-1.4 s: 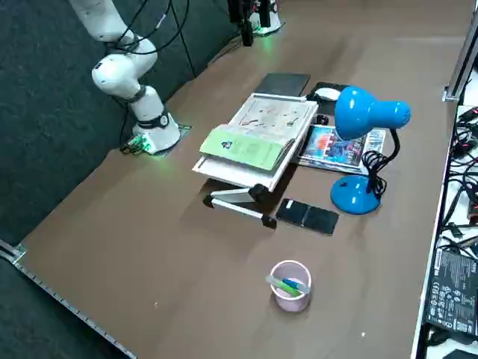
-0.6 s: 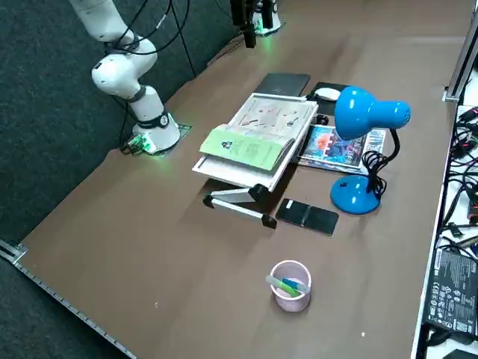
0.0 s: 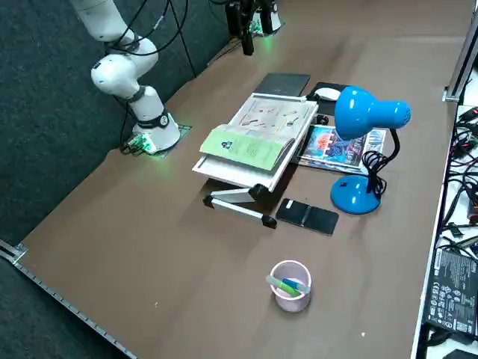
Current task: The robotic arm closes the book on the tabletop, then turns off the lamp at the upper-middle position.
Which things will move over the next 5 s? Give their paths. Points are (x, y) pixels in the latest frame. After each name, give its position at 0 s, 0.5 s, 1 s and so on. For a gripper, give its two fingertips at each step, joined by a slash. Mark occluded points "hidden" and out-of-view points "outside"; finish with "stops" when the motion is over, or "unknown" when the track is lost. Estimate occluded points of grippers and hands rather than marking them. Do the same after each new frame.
gripper: (248, 54)/(267, 33) (242, 82)/(261, 56) (239, 108)/(258, 78) (238, 134)/(255, 102) (239, 159)/(252, 127) (245, 172)/(255, 141) (249, 176)/(257, 147) (255, 170)/(261, 146) (257, 170)/(262, 149) (256, 172)/(261, 151) (253, 175)/(258, 154)

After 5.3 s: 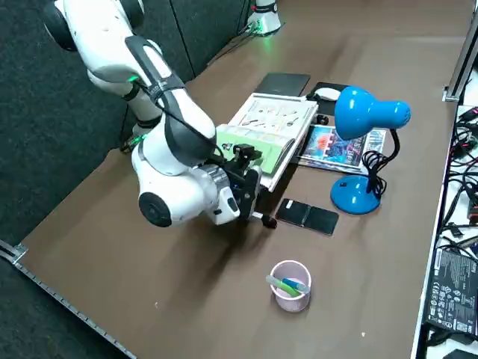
book with colorful cover: (258, 133) (259, 130) (261, 126) (263, 119) (265, 113) (266, 111) (267, 110) stops
gripper: (254, 174)/(258, 154) (267, 157)/(270, 142) (274, 135)/(275, 128) (279, 114)/(280, 110) (285, 106)/(285, 101) (289, 102)/(290, 98) (293, 97)/(294, 94) (295, 91)/(296, 88) (295, 87)/(296, 84) (293, 90)/(294, 88) (290, 90)/(292, 87)

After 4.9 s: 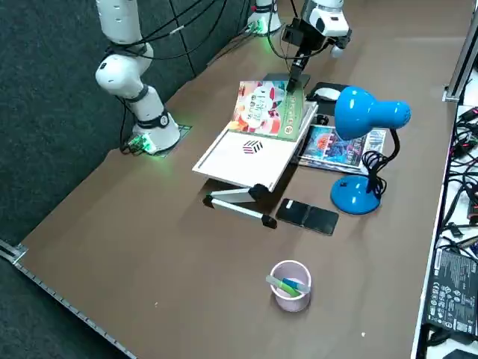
gripper: (290, 90)/(291, 87) (302, 82)/(309, 70) (311, 70)/(317, 58) (327, 72)/(328, 70) (344, 89)/(345, 88) (341, 120)/(341, 120) (339, 137)/(340, 136) (339, 147)/(339, 147) (341, 162)/(341, 162) (341, 172)/(341, 172) (342, 177)/(342, 177)

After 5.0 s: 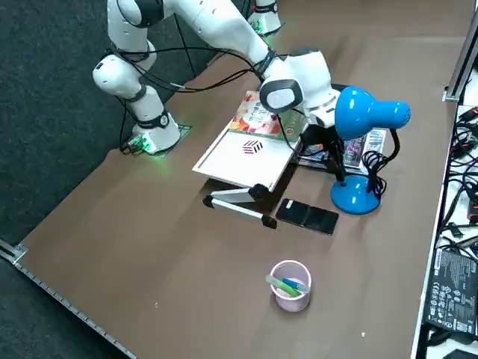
gripper: (342, 177)/(342, 177) (341, 180)/(341, 180) (340, 182)/(340, 182) (341, 179)/(341, 178) (350, 161)/(350, 161) (359, 132)/(359, 132) (351, 89)/(351, 89) (321, 55)/(322, 53) (289, 44)/(301, 29) (273, 41)/(290, 24) (249, 47)/(268, 29)

